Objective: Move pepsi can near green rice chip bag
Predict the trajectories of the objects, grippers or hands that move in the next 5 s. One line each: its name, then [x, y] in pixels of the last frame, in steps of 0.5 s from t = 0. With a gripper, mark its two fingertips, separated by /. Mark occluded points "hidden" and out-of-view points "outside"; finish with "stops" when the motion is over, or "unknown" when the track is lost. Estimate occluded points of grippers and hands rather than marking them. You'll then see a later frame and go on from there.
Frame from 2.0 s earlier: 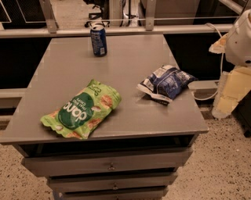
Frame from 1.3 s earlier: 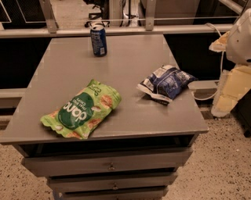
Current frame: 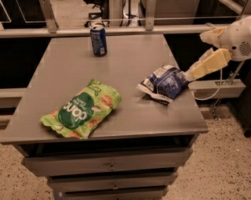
robot gripper: [186, 77]/[201, 36] [181, 73]/[194, 36] [175, 70]/[187, 36] [169, 64]/[182, 33] [163, 58]/[177, 29] [158, 55]/[173, 27] [156, 55]/[171, 28] [150, 54]/[169, 30] [142, 50]/[163, 28] [132, 46]/[155, 26] [121, 43]/[146, 27]

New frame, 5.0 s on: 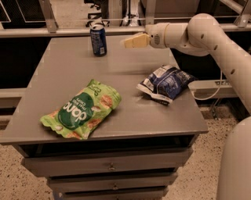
blue pepsi can: [99, 40] [99, 40] [99, 40] [99, 40] [99, 40] [99, 40] [99, 40] [97, 41] [97, 42] [105, 38] [113, 40]
robot gripper: [121, 43]/[146, 27] [114, 42]/[140, 23] [107, 41]/[135, 21] [103, 43]/[131, 23] [99, 46]/[126, 26] [95, 47]/[120, 27] [89, 50]/[113, 29] [88, 46]/[101, 32] [89, 45]/[98, 34] [97, 42]/[106, 31] [105, 45]/[115, 33]

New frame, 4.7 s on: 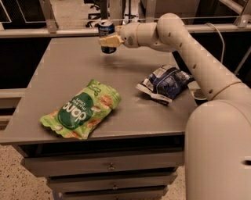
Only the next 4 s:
blue pepsi can: [107, 37] [116, 42] [119, 47] [119, 51] [119, 55] [113, 65] [114, 71] [118, 73] [122, 73]
robot gripper: [99, 41]/[109, 30] [108, 47]/[118, 35] [111, 53]/[121, 39] [111, 57]/[120, 43] [111, 62]/[120, 46] [105, 72]/[113, 57] [106, 77]/[115, 62] [110, 80]/[119, 63] [115, 80]/[124, 63]

